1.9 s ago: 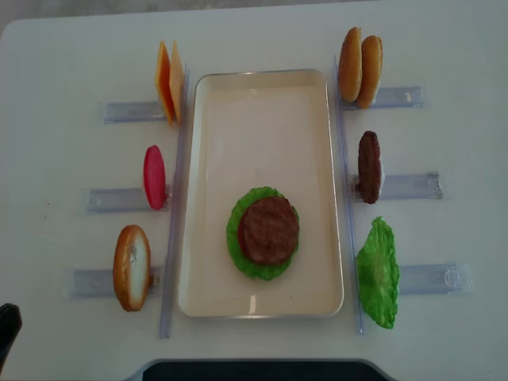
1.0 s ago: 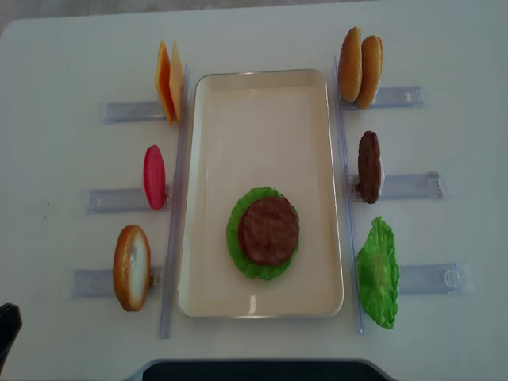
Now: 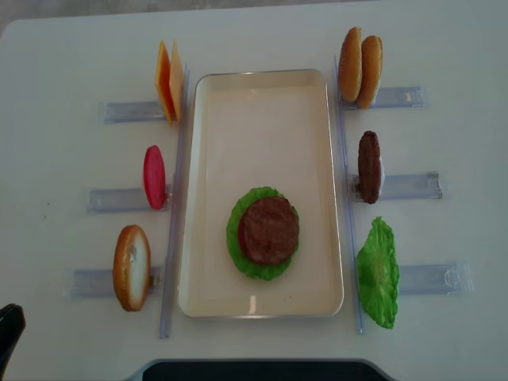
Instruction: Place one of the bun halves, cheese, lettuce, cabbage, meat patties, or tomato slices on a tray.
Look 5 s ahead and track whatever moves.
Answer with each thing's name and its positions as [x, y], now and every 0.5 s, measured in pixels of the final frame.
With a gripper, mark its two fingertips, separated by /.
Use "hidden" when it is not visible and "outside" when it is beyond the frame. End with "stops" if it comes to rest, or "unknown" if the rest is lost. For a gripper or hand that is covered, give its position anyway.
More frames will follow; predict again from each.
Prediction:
black robot gripper: [19, 309]/[14, 306] [26, 310]/[10, 304] [50, 317]/[0, 353] [26, 276]/[0, 298] [27, 180]/[14, 174] [29, 77]/[57, 73] [43, 20]/[94, 16] [75, 30]/[121, 26] [125, 39]/[169, 32] [154, 51]/[197, 41] [159, 62]/[200, 52]

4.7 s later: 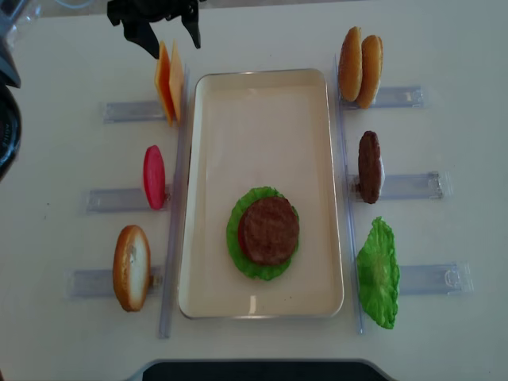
orange cheese slice: [176, 83] [176, 83] [176, 83] [176, 83] [176, 83] [176, 83] [176, 79] [177, 71] [178, 62] [161, 23] [137, 49]
black robot gripper: [157, 58]/[198, 48] [161, 64]/[201, 55] [164, 67]/[203, 58] [164, 69]/[202, 60] [163, 75]/[199, 69] [166, 77]/[196, 72] [168, 74]/[191, 71] [167, 60]/[183, 59] [167, 46]/[175, 47] [152, 7]/[158, 7] [127, 34]/[132, 32]

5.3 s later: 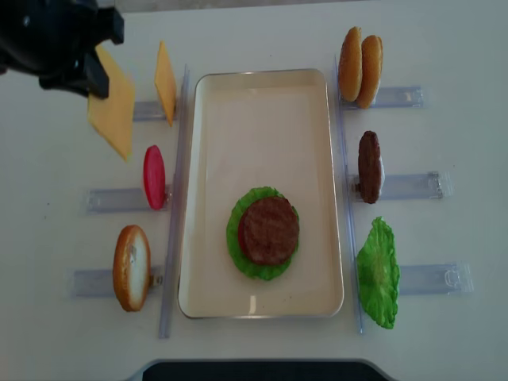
orange cheese slice: [111, 102] [95, 191] [140, 198] [185, 204] [211, 184] [231, 181] [254, 199] [256, 217] stops
black robot gripper: [101, 91]/[106, 88] [88, 179]/[91, 177] [131, 189]/[135, 187] [175, 199]/[179, 196] [197, 180]/[201, 177] [215, 176]/[218, 173] [238, 193]/[242, 191] [240, 212]/[243, 210] stops

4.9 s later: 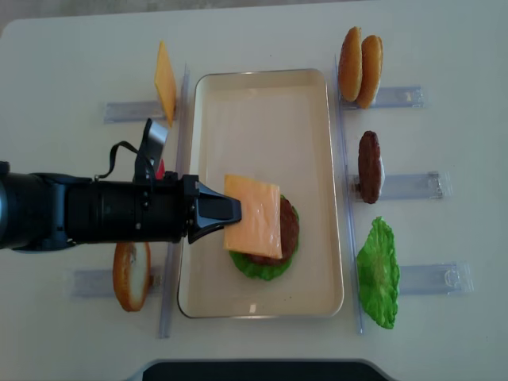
orange cheese slice: [252, 216] [253, 216] [255, 224] [257, 230] [260, 233] [260, 228] [261, 223] [260, 219] [260, 219] [259, 219] [263, 214]
black robot gripper: [237, 213]/[240, 210] [238, 213]/[241, 210] [240, 220]/[244, 217] [244, 225]/[247, 223] [246, 228]/[249, 226] [247, 223]/[250, 221] [247, 218]/[250, 215] [246, 214]/[249, 212] [245, 214]/[248, 212] [245, 214]/[248, 212] [249, 209]/[253, 207]

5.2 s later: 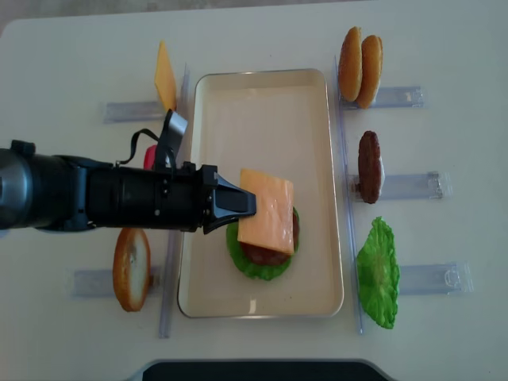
orange cheese slice: [266, 211] [266, 211] [277, 217] [277, 217] [279, 226] [279, 226] [274, 221] [270, 216] [267, 216] [264, 217] [262, 224]
black robot gripper: [252, 206]/[256, 204] [253, 206]/[257, 204] [265, 213]/[269, 210] [264, 213]/[268, 210] [265, 221]/[269, 219] [266, 220]/[270, 218] [261, 215]/[265, 212] [256, 210]/[260, 207] [252, 212]/[259, 205] [248, 215]/[259, 202] [242, 227]/[263, 202]

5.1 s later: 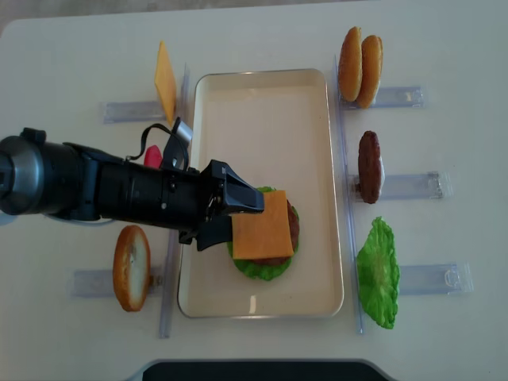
black robot gripper: [241, 229]/[264, 202] [239, 232]/[263, 202] [230, 238]/[257, 213] [220, 241]/[249, 223] [187, 181]/[221, 172] [147, 104]/[187, 106] [83, 67]/[126, 69] [43, 59]/[87, 61] [38, 80]/[60, 80] [29, 126]/[10, 116] [29, 236]/[0, 238]

